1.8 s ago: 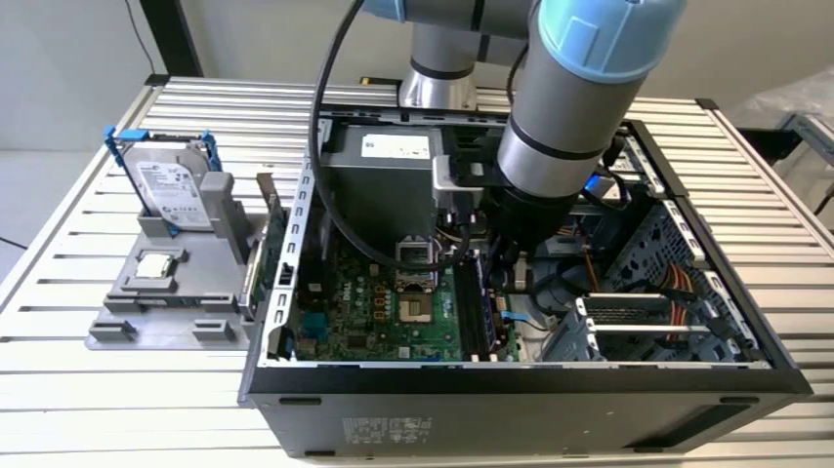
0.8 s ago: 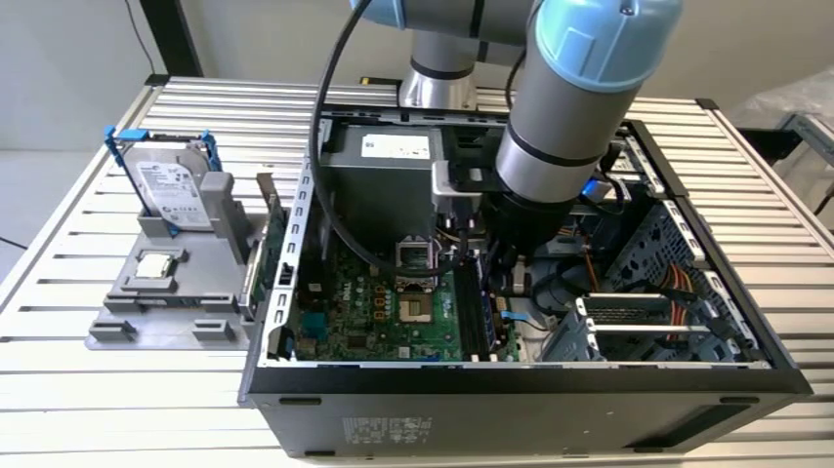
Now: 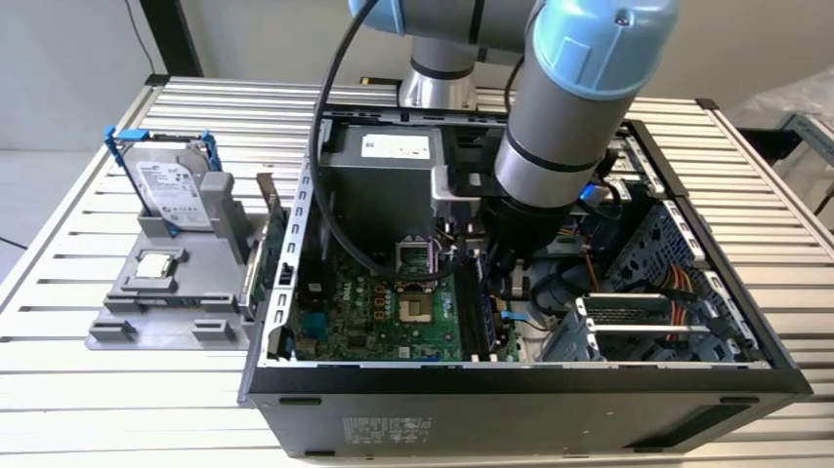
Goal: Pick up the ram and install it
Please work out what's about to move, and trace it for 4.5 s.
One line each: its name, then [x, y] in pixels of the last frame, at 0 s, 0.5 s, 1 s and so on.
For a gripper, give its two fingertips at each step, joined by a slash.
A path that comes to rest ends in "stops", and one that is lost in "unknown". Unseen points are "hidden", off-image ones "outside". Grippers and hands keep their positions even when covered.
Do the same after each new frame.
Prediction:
gripper: [489, 289]/[489, 289] [488, 292]/[488, 292] [488, 293]/[488, 293] [487, 294]/[487, 294] [489, 287]/[489, 287] [494, 276]/[494, 276] [498, 264]/[498, 264] [503, 251]/[503, 251] [505, 245]/[505, 245] [505, 244]/[505, 244]

